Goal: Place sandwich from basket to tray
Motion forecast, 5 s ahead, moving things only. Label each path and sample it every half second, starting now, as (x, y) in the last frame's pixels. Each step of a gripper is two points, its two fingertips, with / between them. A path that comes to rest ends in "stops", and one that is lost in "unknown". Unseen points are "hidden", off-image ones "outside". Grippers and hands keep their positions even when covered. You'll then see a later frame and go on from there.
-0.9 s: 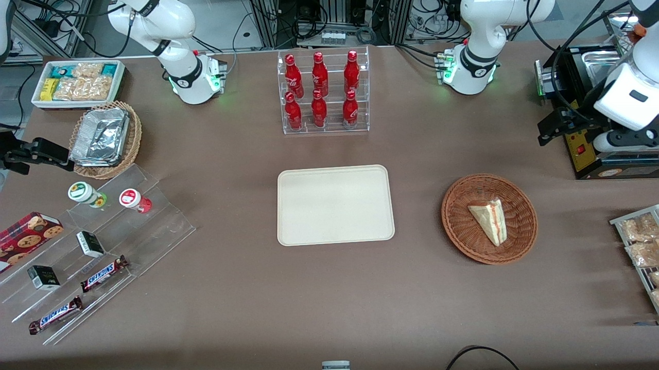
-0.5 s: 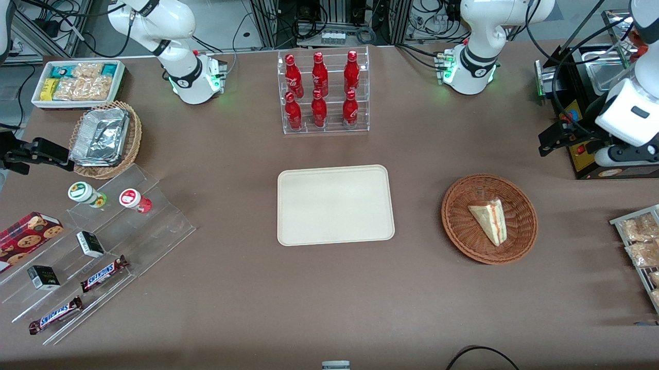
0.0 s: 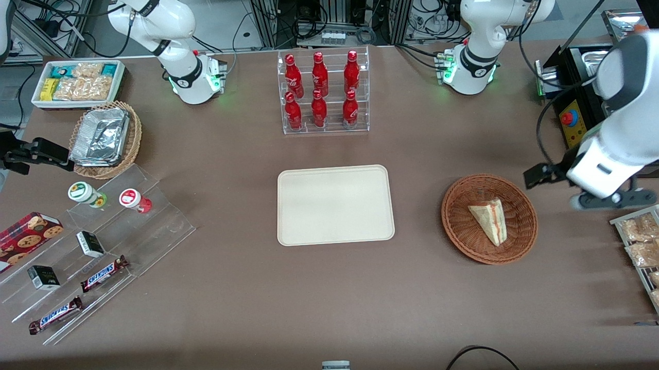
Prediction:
wrapped triangular sandwich: (490, 220) (490, 220) (490, 220) (490, 220) (490, 220) (490, 220) (483, 220) (473, 219) (463, 219) (410, 218) (362, 214)
gripper: (529, 185)/(568, 182) (504, 202)/(537, 196) (492, 211)/(520, 202) (488, 217)/(514, 208) (484, 219)/(510, 209) (481, 216)/(506, 207) (485, 215)/(498, 211) (493, 215)/(498, 214) (476, 210)/(482, 209) (405, 203)/(411, 202) (357, 200)/(363, 200)

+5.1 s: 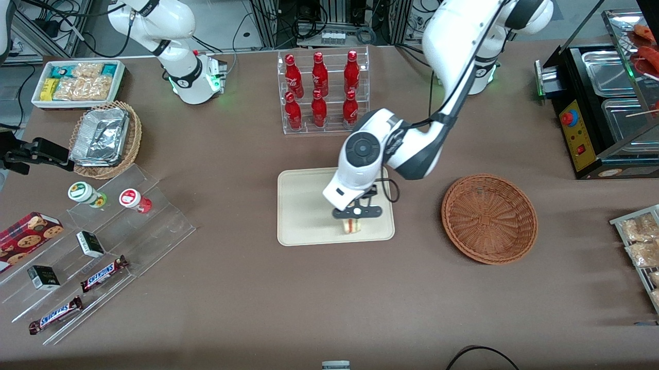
wrapped triangular sandwich: (350, 213) (333, 208) (332, 201) stops
gripper: (348, 200)/(353, 200) (331, 196)/(336, 196) (331, 191)/(336, 191) (324, 190)/(342, 190) (324, 190)/(354, 189) (379, 183)/(413, 173) (461, 170)/(499, 159) (523, 148)/(560, 140) (532, 143)/(569, 136) (528, 141)/(568, 135) (534, 143)/(575, 137)

